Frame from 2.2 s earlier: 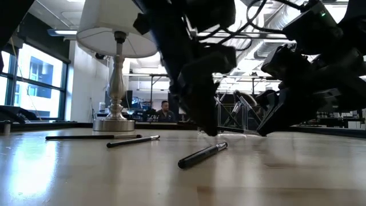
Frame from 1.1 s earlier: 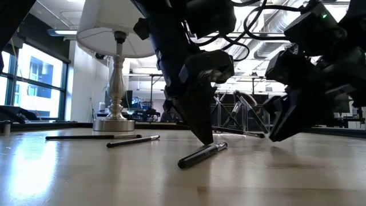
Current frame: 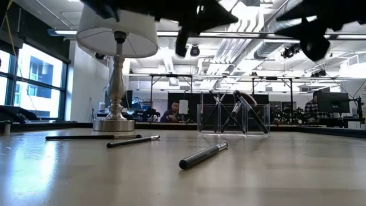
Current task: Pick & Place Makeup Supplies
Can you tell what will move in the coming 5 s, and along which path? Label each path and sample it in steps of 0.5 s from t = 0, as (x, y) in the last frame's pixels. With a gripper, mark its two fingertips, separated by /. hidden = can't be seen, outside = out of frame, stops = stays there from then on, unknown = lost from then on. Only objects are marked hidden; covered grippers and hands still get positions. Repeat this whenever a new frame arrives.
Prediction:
slim black makeup brush: hidden hidden hidden hidden hidden hidden hidden hidden (242, 42) (246, 72) (253, 88)
robot's left gripper: (238, 19)/(239, 18) outside outside outside outside outside outside (242, 15)/(248, 4) (176, 23)/(181, 18) (146, 53)/(149, 48) (133, 50)/(133, 42)
robot's right gripper: (278, 21)/(276, 33) outside/(252, 0) outside outside outside outside outside outside (238, 34)/(238, 34) (242, 66)/(243, 67) (252, 84)/(252, 84)

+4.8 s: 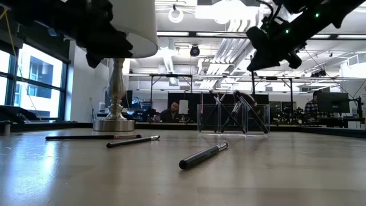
slim black makeup brush: (253, 77) (254, 101) (254, 112) stops
thin black brush with silver ferrule: (133, 141) (133, 141) (133, 141) (133, 141) (133, 141) (133, 141) (133, 141) (133, 141) (136, 139) (138, 135) (144, 136)
robot's left gripper: (133, 54)/(133, 47) (137, 52)/(137, 45) (139, 48)/(138, 40) (140, 45)/(140, 37) (157, 48)/(161, 41) (148, 59)/(157, 53) (102, 74)/(107, 71) (78, 94)/(80, 90) (80, 100)/(82, 94) (76, 101)/(78, 95) (78, 100)/(80, 93)
robot's right gripper: (248, 69)/(249, 69) (246, 95)/(247, 95) (241, 75)/(248, 79) (245, 49)/(248, 54) (247, 47)/(247, 48) (254, 63)/(254, 63) (233, 96)/(233, 96) (179, 97)/(179, 97) (159, 126)/(159, 126) (159, 127)/(159, 127) (159, 143)/(159, 143)

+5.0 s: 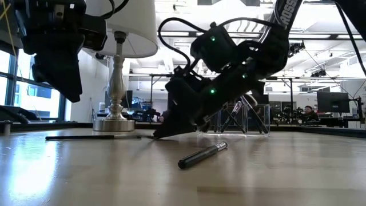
thin black brush with silver ferrule: (144, 136) (146, 138) (145, 138) (143, 138) (140, 139) (138, 139) (137, 140) (136, 141) (140, 140) (138, 141) (183, 108)
robot's left gripper: (78, 100)/(80, 93) (108, 92)/(113, 84) (120, 118)/(132, 109) (142, 119)/(158, 116) (136, 140)/(151, 139) (144, 119)/(157, 118) (133, 121)/(145, 122) (134, 139)/(146, 141) (130, 158)/(137, 160) (127, 153)/(128, 154) (180, 100)/(180, 100)
robot's right gripper: (159, 143)/(159, 143) (165, 152)/(165, 152) (164, 153)/(164, 153) (164, 153)/(164, 153) (161, 151)/(161, 151) (160, 151)/(160, 151) (162, 154)/(162, 154) (159, 152)/(159, 152) (157, 148)/(157, 148) (170, 112)/(171, 112) (263, 70)/(263, 71)

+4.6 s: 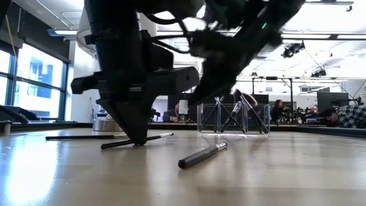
thin black brush with silver ferrule: (137, 141) (195, 100) (253, 60) (262, 51) (238, 63) (218, 77) (215, 89) (214, 101) (214, 110) stops
robot's left gripper: (129, 149)/(130, 149) (206, 81)/(206, 81) (279, 50)/(279, 50) (261, 56)/(261, 56) (226, 59)/(226, 58) (220, 77)/(220, 77) (217, 87)/(217, 87) (215, 94)/(216, 93) (213, 94)/(218, 92) (212, 57)/(219, 54) (214, 29)/(224, 24)
robot's right gripper: (187, 103)/(187, 103) (276, 70)/(275, 70) (321, 92)/(321, 92) (313, 87)/(313, 87) (284, 85)/(284, 85) (275, 86)/(275, 86) (272, 86)/(272, 86) (271, 85)/(271, 85) (270, 83)/(270, 83) (272, 83)/(272, 83) (274, 82)/(274, 83)

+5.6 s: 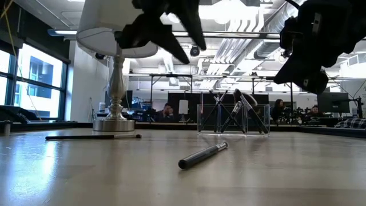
thick black brush with silver ferrule: (202, 156) (202, 156) (202, 156) (202, 156) (202, 156) (202, 156) (202, 156) (202, 144) (198, 109) (182, 110) (176, 113)
robot's left gripper: (190, 59)/(205, 46) (181, 64)/(202, 44) (146, 33)/outside (140, 20)/outside (167, 29)/outside (165, 29)/outside (166, 29)/outside (170, 30)/outside (177, 24)/outside (187, 65)/(216, 38) (175, 96)/(202, 79)
robot's right gripper: (276, 81)/(276, 81) (282, 107)/(282, 107) (300, 124)/(300, 124) (300, 121)/(300, 121) (230, 119)/(230, 119) (228, 112)/(228, 112) (222, 127)/(222, 127) (223, 132)/(223, 132) (213, 152)/(213, 152) (212, 155)/(212, 155) (213, 156)/(213, 156)

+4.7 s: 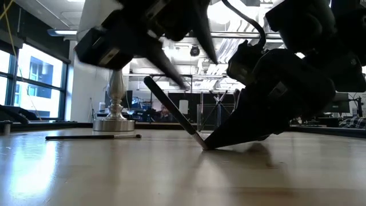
thick black brush with silver ferrule: (176, 113) (176, 113) (176, 114) (176, 114) (178, 116) (184, 120) (190, 123) hidden hidden hidden hidden
robot's left gripper: (184, 88)/(213, 67) (170, 100)/(196, 84) (161, 152)/(189, 140) (164, 163)/(192, 153) (169, 162)/(195, 152) (184, 158)/(195, 154) (189, 157)/(191, 156) (224, 109)/(225, 108) (142, 52)/(142, 51) (225, 34)/(226, 32) outside
robot's right gripper: (212, 156)/(212, 156) (212, 156)/(212, 156) (209, 153)/(209, 153) (209, 153)/(209, 153) (209, 152)/(209, 152) (209, 151)/(209, 151) (218, 149)/(218, 149) (302, 133)/(301, 133) (318, 73)/(318, 73) (274, 35)/(274, 36) (247, 0)/(246, 14)

